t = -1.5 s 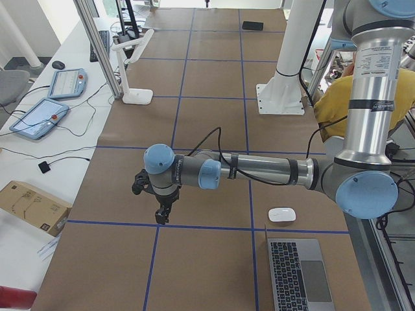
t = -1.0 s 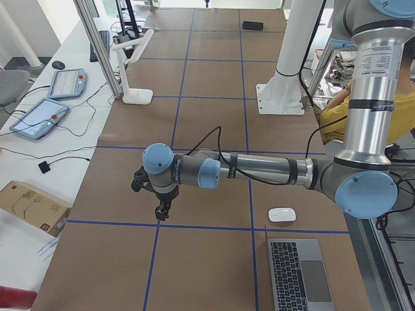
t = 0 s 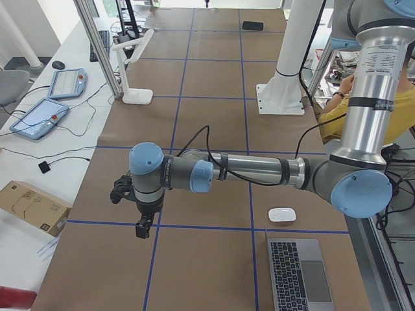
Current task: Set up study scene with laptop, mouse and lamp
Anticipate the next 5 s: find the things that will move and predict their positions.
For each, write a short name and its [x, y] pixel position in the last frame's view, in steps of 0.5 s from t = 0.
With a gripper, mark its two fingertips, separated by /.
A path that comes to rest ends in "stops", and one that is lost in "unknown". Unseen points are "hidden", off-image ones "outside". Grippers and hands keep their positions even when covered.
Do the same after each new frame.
grey open laptop: [298, 275] [298, 275] [298, 275] [298, 275] [298, 275] [298, 275] [297, 276] [281, 280] [248, 269] [204, 243] [178, 207]
robot's left gripper: [145, 237]/[156, 213] [156, 256]/[161, 228] [198, 272]/[186, 244] [255, 265]/[230, 247] [283, 263]/[255, 255] [286, 268]/[260, 263] [275, 267]/[268, 266] [260, 265]/[258, 264] [228, 251]/[227, 251] [186, 218]/[185, 217] [155, 169]/[154, 168]

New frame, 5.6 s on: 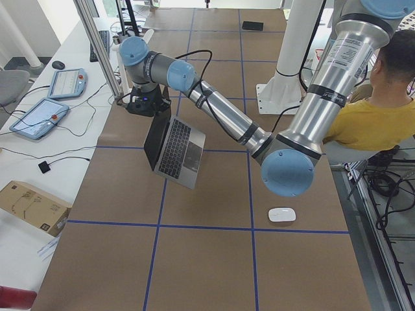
grey open laptop: [174, 148] [180, 136] [185, 124] [190, 115] [189, 115] [186, 115] [184, 113] [182, 112] stops
robot's left gripper: [159, 114]/[158, 114] [176, 92]/[175, 92] [178, 85]/[177, 85] [173, 86]/[172, 86] [173, 87]/[172, 87] [169, 90]/[169, 90] [168, 88]/[167, 88] [166, 87]/[165, 87] [168, 86]/[161, 86] [171, 83]/[155, 81] [179, 85]/[164, 78]

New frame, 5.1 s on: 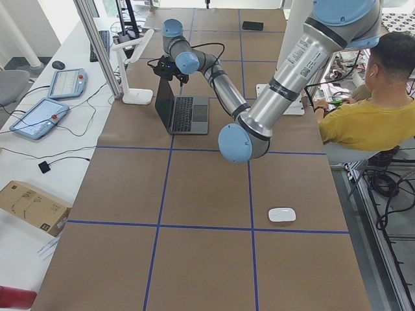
robot's left gripper: [181, 86]/[165, 79] [186, 108]/[175, 95] [186, 144]/[181, 128] [187, 181]/[185, 162] [184, 200]/[184, 179] [184, 202]/[184, 181] stops
robot's right gripper: [208, 9]/[207, 4] [207, 9]/[205, 4] [206, 8]/[205, 3] [208, 9]/[206, 4] [210, 9]/[206, 4] [207, 1]/outside outside outside [207, 3]/[217, 0] [216, 8]/[227, 5] [231, 11]/[241, 7]

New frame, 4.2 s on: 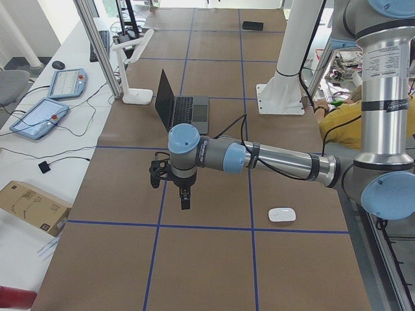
robot's right gripper: [210, 5]/[220, 3] [223, 9]/[233, 5] [236, 13]/[246, 8] [241, 16]/[251, 11] [242, 18]/[250, 13] [240, 22]/[248, 17] [242, 22]/[250, 16] [243, 22]/[251, 16] stops

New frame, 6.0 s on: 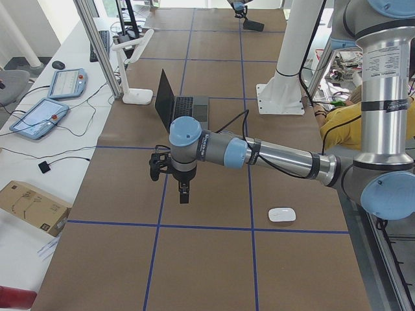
black mouse pad: [254, 25] [244, 28] [234, 30] [223, 35] [210, 42] [201, 51] [200, 58] [199, 65] [201, 68] [202, 72] [201, 76]
robot's right gripper: [247, 21]/[248, 21] [244, 21]/[244, 21] [234, 22]/[234, 22] [218, 27]/[218, 27] [206, 34]/[206, 34] [197, 43]/[198, 43] [194, 54]/[194, 54] [195, 54]/[195, 54] [201, 55]/[201, 55] [203, 63]/[203, 63] [194, 68]/[194, 68]

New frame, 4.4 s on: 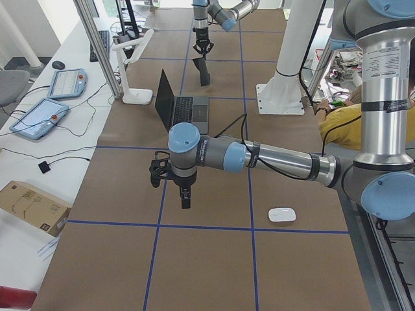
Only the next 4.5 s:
black mouse pad: [202, 71] [202, 75] [200, 79] [196, 82] [193, 83] [191, 84] stops
robot's left gripper: [185, 206]/[184, 184] [185, 206]/[184, 185] [186, 208]/[185, 186] [186, 210]/[185, 188] [186, 212]/[185, 190] [186, 213]/[184, 191] [185, 212]/[183, 190] [183, 206]/[182, 184] [181, 197]/[181, 176] [187, 181]/[188, 159]
robot's right gripper: [204, 61]/[204, 61] [197, 66]/[197, 66] [190, 72]/[190, 72] [185, 75]/[186, 75] [184, 77]/[184, 77] [182, 77]/[182, 77] [175, 74]/[185, 74] [172, 66]/[185, 64] [175, 53]/[182, 48] [180, 35]/[183, 30]

